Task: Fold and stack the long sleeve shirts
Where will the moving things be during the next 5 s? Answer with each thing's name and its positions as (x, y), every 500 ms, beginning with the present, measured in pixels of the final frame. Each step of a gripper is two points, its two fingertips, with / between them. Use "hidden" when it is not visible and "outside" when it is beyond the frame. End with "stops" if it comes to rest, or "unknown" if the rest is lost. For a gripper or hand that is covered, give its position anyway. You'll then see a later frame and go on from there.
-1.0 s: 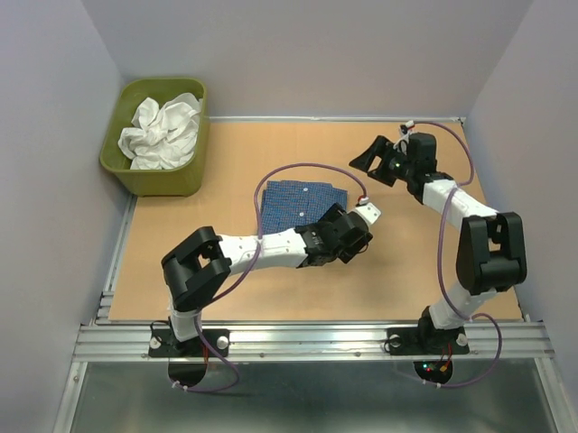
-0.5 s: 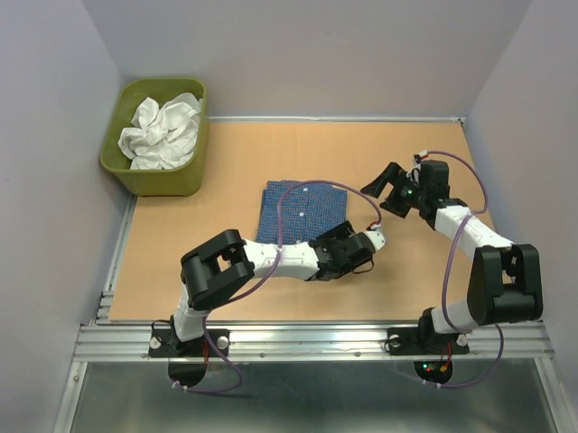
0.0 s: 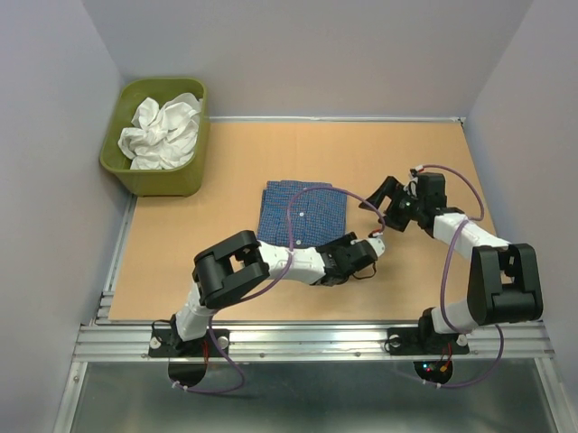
folded blue checked shirt: (303, 214) (303, 214) (305, 215) (306, 217) (308, 219) (328, 211) (389, 179) (434, 158) (388, 188) (366, 192) (357, 194)
robot's left gripper: (332, 245)/(335, 252) (334, 246)/(334, 246) (338, 245)/(338, 245) (342, 249)/(342, 249) (321, 224)/(343, 239) (221, 174)/(251, 173) (193, 182)/(224, 176) (188, 182)/(219, 174) (182, 181)/(213, 172) stops
robot's right gripper: (360, 207)/(377, 220) (353, 214)/(364, 230) (335, 213)/(343, 229) (325, 220)/(326, 223) (324, 224)/(324, 225) (339, 204)/(340, 204) (408, 163)/(408, 163) (421, 139)/(421, 138) (359, 191)/(360, 190) (313, 209)/(329, 190) (337, 187)/(345, 184)

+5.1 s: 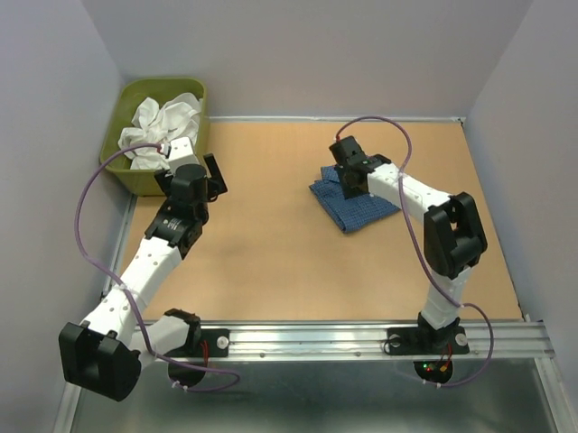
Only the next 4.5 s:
folded blue checked shirt: (355, 194) (355, 198) (358, 198) (357, 198) (357, 198) (357, 196) (357, 193) (415, 159) (418, 143) (416, 142)
robot's left gripper: (183, 183)/(213, 174) (204, 181)/(233, 175) (290, 172)/(312, 169) (308, 194)/(316, 193) (291, 193)/(312, 188) (224, 173)/(249, 164) (203, 183)/(230, 175) (199, 181)/(226, 172) (196, 181)/(224, 171) (191, 177)/(221, 167)
robot's right gripper: (349, 194)/(356, 192) (339, 224)/(347, 222) (359, 189)/(371, 192) (369, 200)/(378, 206) (371, 208)/(387, 227) (372, 210)/(378, 230) (373, 214)/(373, 214) (418, 178)/(418, 178) (425, 154)/(425, 166) (436, 146)/(445, 170)

